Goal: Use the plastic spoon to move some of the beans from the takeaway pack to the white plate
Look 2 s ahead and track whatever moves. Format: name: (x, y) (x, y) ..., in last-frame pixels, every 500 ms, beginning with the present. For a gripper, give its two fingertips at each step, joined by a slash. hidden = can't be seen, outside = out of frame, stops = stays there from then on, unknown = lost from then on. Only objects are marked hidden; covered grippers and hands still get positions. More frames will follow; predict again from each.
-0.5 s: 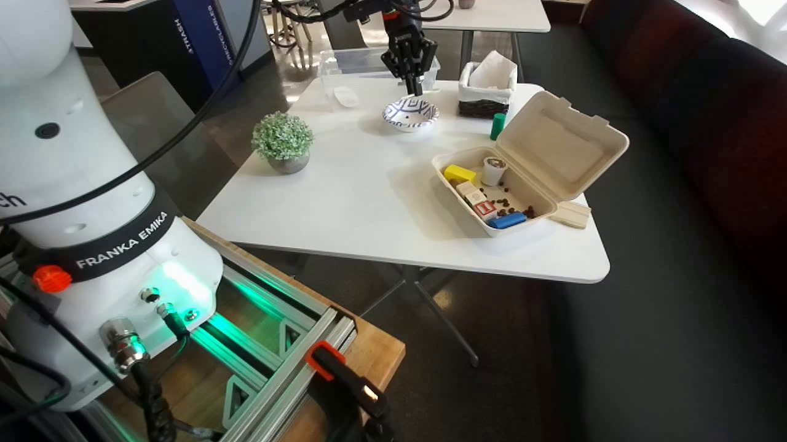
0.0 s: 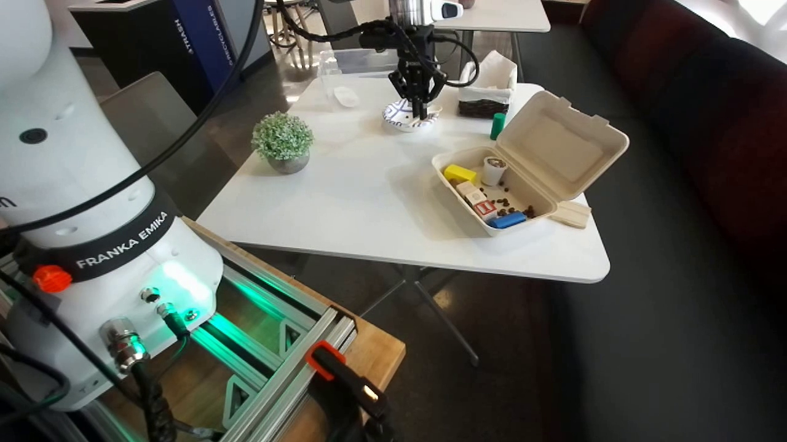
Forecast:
cream plastic spoon: (422, 114) (413, 132) (414, 148) (414, 155) (414, 155)
gripper: (423, 119)/(418, 118) (412, 137)/(408, 135) (415, 152)/(410, 150) (419, 155)/(401, 149) (434, 107)/(401, 98)

